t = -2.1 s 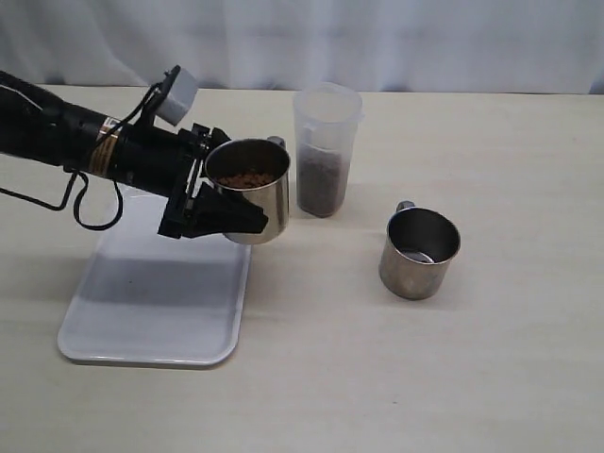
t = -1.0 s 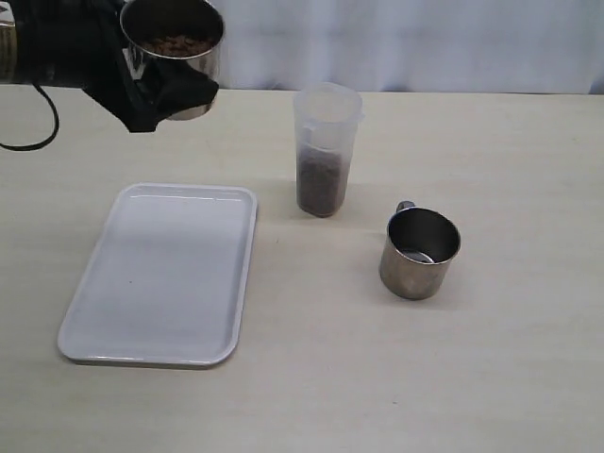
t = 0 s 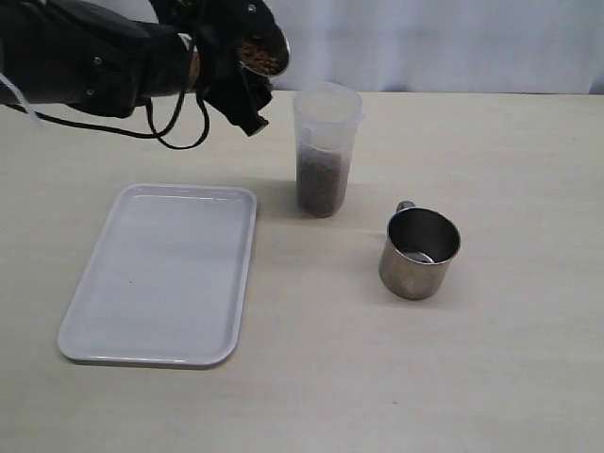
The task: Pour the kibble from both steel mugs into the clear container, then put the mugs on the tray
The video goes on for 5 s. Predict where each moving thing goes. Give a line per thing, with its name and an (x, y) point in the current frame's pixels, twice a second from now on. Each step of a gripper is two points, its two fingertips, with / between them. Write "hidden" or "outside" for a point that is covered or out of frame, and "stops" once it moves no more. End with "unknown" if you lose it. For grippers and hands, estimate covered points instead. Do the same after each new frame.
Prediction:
steel mug: (244, 52) (265, 50) (276, 48) (284, 46) (289, 46) (291, 48) (294, 49) (300, 50) (301, 50) (304, 47) (307, 48)
left gripper: (271, 94)/(248, 36) (290, 100)/(268, 30) (298, 103)/(279, 26) (303, 102)/(288, 22) (304, 100)/(296, 20) (300, 99)/(302, 20) (297, 98)/(308, 19) (298, 98)/(316, 21) (295, 97)/(319, 21) (294, 94)/(325, 21) (293, 91)/(333, 23)

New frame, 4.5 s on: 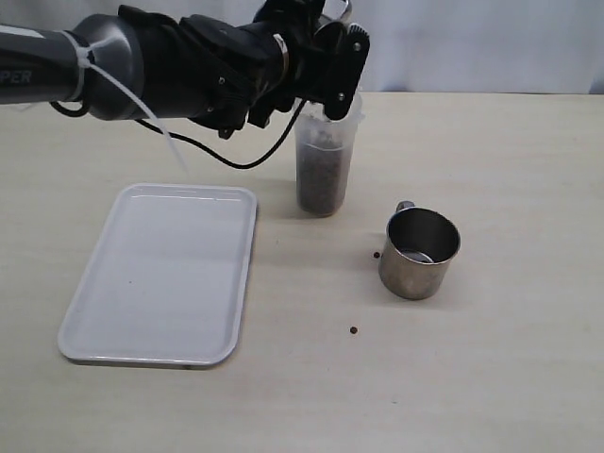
steel mug: (304, 47) (307, 48) (310, 49) (311, 49) (312, 46) (317, 47) (323, 45) (331, 39) (329, 31) (282, 15) (208, 47)
left gripper: (294, 94)/(325, 21) (293, 91)/(333, 23) (293, 89)/(339, 24) (291, 86)/(342, 26) (291, 81)/(344, 25) (291, 76)/(352, 28) (294, 70)/(362, 27) (298, 60)/(377, 21) (301, 53)/(374, 13) (297, 60)/(300, 3) (240, 85)/(202, 30)

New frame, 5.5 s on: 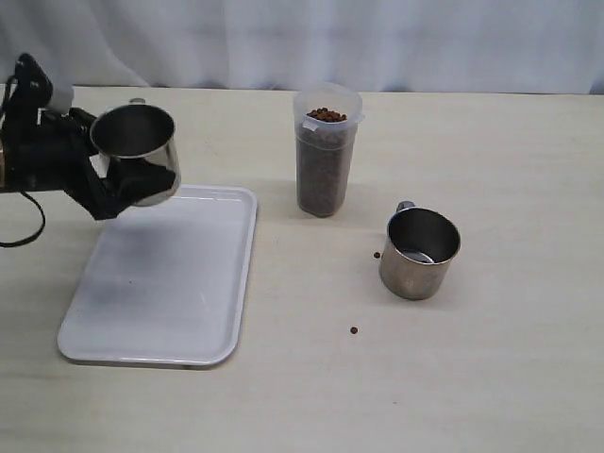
steel mug: (138, 154) (157, 200) stops
left gripper: (176, 177)/(138, 138) (190, 219)/(159, 184) (189, 209)/(155, 167) (177, 171)/(150, 134) (148, 90)/(144, 76) outside outside outside outside outside outside

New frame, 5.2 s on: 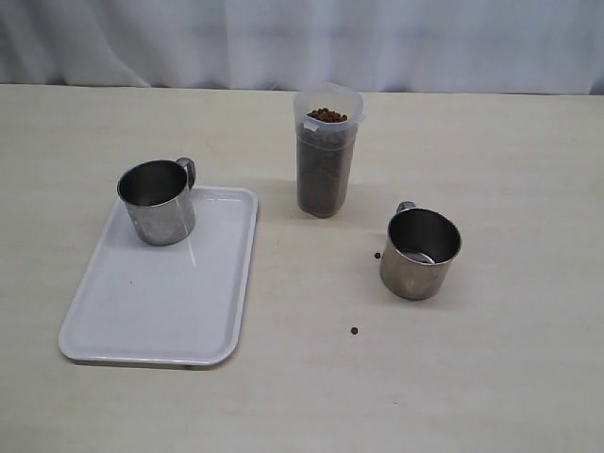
steel mug: (419, 252) (419, 252) (419, 252) (419, 252) (419, 252) (419, 252) (419, 251) (418, 250) (417, 250) (370, 237) (284, 250)
right gripper: outside outside outside outside outside (467, 264)/(541, 232) (436, 256)/(502, 229) (405, 248)/(462, 226) (387, 252)/(441, 229) (337, 248)/(394, 220) (252, 264)/(305, 232)

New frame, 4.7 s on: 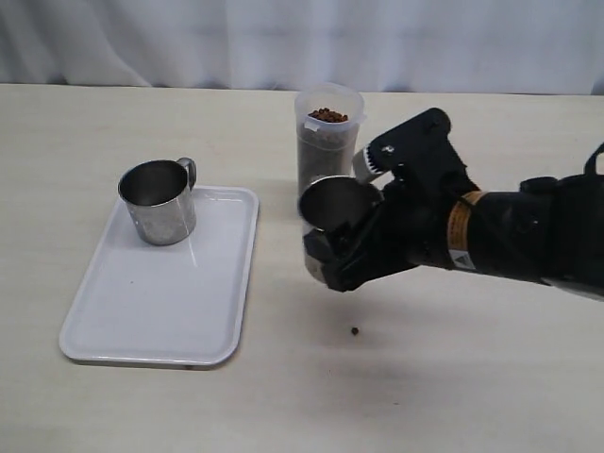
steel mug: (340, 229) (247, 264) (173, 293) stops
right gripper: (305, 241)/(364, 211) (217, 279)/(266, 245) (143, 300)/(184, 263) (132, 249)/(184, 212) (355, 250)/(374, 233) (483, 270)/(497, 252) (543, 253)/(562, 231) outside outside outside outside

